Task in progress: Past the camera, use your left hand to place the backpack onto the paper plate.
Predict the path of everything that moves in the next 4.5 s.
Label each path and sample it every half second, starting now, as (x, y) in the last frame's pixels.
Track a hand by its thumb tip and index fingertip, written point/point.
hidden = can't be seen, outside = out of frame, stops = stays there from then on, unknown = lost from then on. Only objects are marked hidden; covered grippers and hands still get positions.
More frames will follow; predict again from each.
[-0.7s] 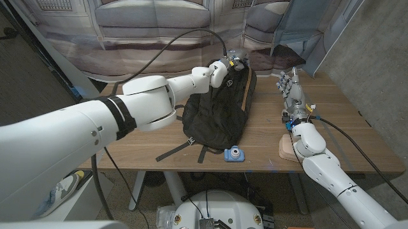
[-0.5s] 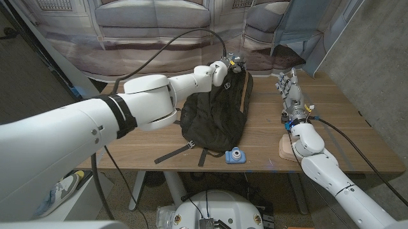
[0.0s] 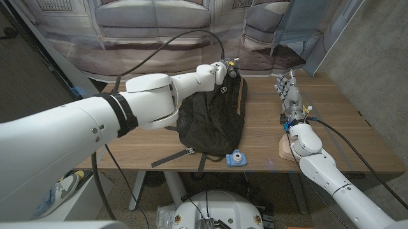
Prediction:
left hand: (233, 76)/(237, 72) (232, 78)/(236, 73) (232, 79)/(235, 73) (234, 79)/(234, 73) (238, 81)/(234, 71) (240, 80)/(237, 68) (241, 76)/(240, 62) (242, 72)/(242, 56) (241, 70)/(241, 53) (241, 69)/(240, 53)
right hand: (292, 70)/(280, 76) (291, 71)/(278, 78) (290, 71)/(277, 79) (290, 71)/(276, 80) (289, 71)/(275, 80) (288, 71)/(274, 79) (287, 70)/(274, 78) (286, 69)/(273, 77) stops

